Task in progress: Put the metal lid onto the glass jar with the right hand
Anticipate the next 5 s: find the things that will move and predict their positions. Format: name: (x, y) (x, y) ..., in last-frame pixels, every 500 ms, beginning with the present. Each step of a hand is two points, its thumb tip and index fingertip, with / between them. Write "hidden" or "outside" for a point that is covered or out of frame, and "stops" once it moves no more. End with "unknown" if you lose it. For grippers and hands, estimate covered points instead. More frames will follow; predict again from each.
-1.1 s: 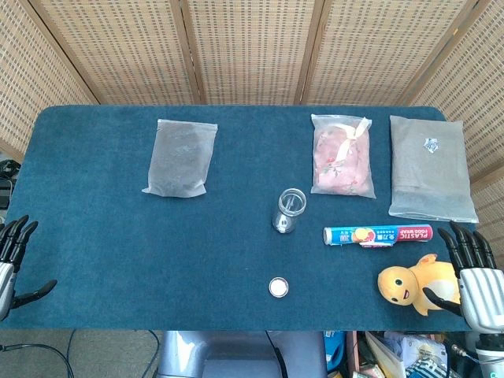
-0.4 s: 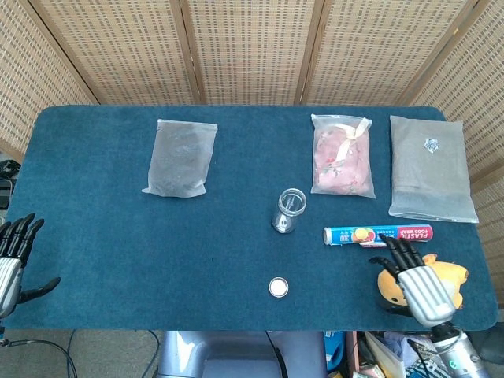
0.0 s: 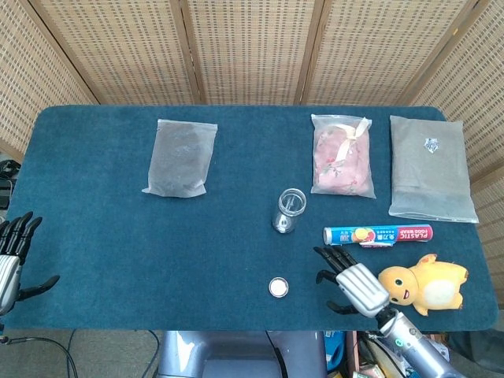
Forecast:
round metal lid: (278, 287) (278, 287) (276, 284) (272, 280) (272, 280) (273, 281) (273, 282) (271, 275) (288, 238) (309, 195) (306, 191)
left robot hand: (59, 276)/(42, 217) (58, 275)/(39, 216) (55, 273)/(36, 214) (54, 272)/(35, 213) (55, 272)/(36, 213) (54, 272)/(35, 213) (54, 272)/(34, 213) (55, 272)/(36, 213) (57, 272)/(38, 213) (55, 271)/(35, 212) (53, 270)/(33, 211)
right robot hand: (328, 303)/(317, 283) (301, 302)/(289, 284) (289, 299)/(278, 287) (280, 293)/(272, 283) (276, 288)/(266, 277) (274, 286)/(266, 277) (273, 285)/(269, 278) (272, 277)/(269, 270) (290, 240)/(288, 233) (310, 197)/(309, 190) (306, 192)/(305, 185)

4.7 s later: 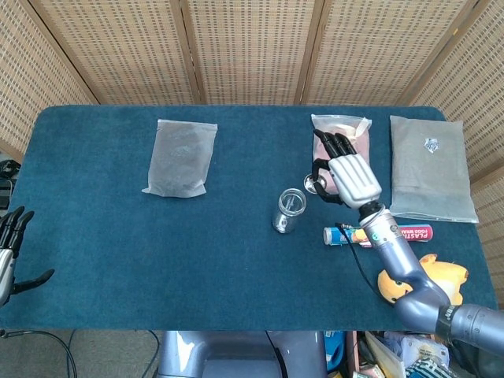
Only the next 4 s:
round metal lid: (315, 183) (299, 195) (292, 199) stops
right robot hand: (316, 185)/(315, 178) (300, 196)/(298, 190) (291, 200)/(290, 195) (292, 202)/(291, 196) (293, 202)/(286, 181) (297, 201)/(284, 175) (301, 211)/(288, 200) (301, 214)/(289, 207) (299, 215)/(289, 209)

